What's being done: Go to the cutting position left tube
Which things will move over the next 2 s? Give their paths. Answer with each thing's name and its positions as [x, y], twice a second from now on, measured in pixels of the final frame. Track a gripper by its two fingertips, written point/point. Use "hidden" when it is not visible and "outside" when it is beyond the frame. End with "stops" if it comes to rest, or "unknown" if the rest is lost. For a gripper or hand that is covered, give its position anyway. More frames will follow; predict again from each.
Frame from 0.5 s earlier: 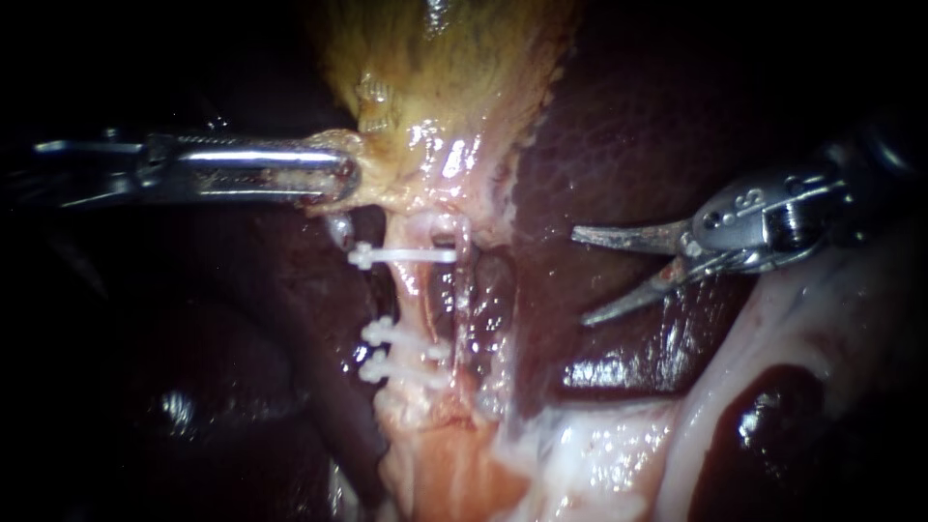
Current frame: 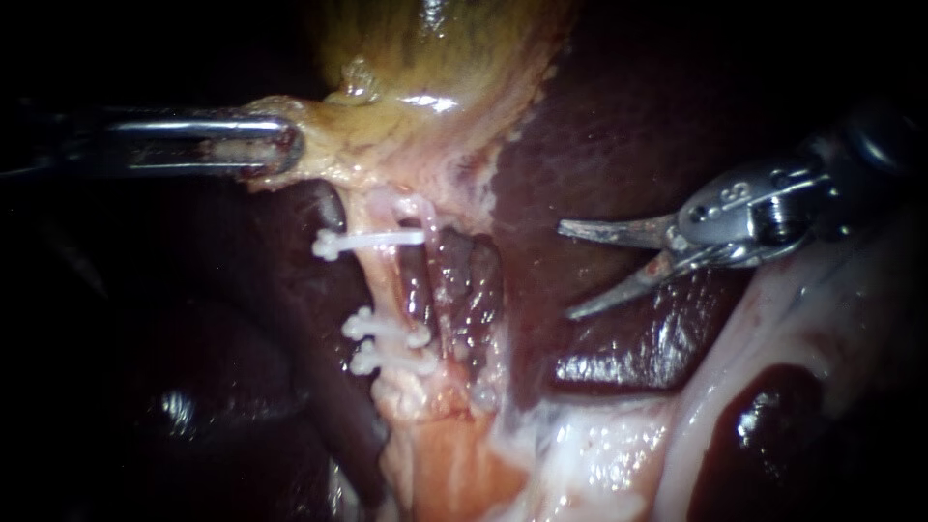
right gripper: [558, 228]/[567, 316] [439, 265]/[439, 349] [385, 262]/[381, 340] [331, 259]/[323, 330] [287, 257]/[277, 322]

